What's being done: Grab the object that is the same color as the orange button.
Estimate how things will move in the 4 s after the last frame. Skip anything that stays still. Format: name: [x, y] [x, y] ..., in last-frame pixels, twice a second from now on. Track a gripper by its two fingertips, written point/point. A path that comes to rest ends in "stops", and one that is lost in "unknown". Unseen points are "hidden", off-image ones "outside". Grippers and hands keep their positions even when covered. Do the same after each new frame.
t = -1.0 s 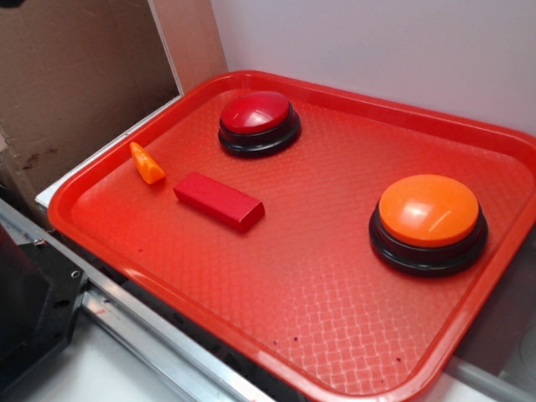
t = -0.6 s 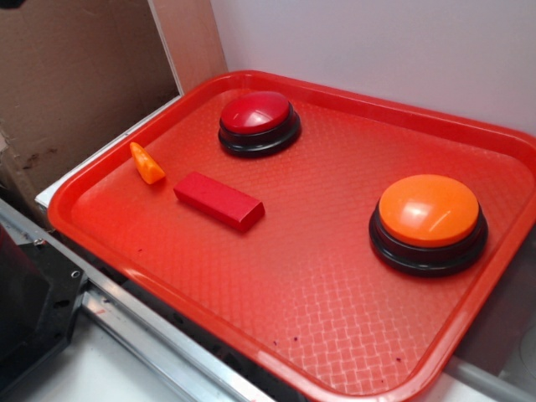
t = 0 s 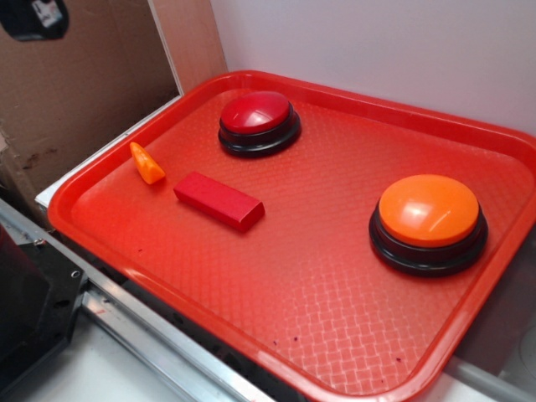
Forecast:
orange wedge-shaped toy: [147, 164] [147, 164] [147, 164] [147, 164] [147, 164] [137, 167] [133, 167] [119, 113] [121, 59]
robot's right gripper: outside/[48, 33] [25, 89]/[97, 74] [75, 147]/[139, 127] [112, 168]/[170, 147] [116, 181]/[172, 160] [127, 180]/[155, 168] [129, 180]/[151, 172] [106, 128]/[131, 122] [122, 71]/[146, 71]

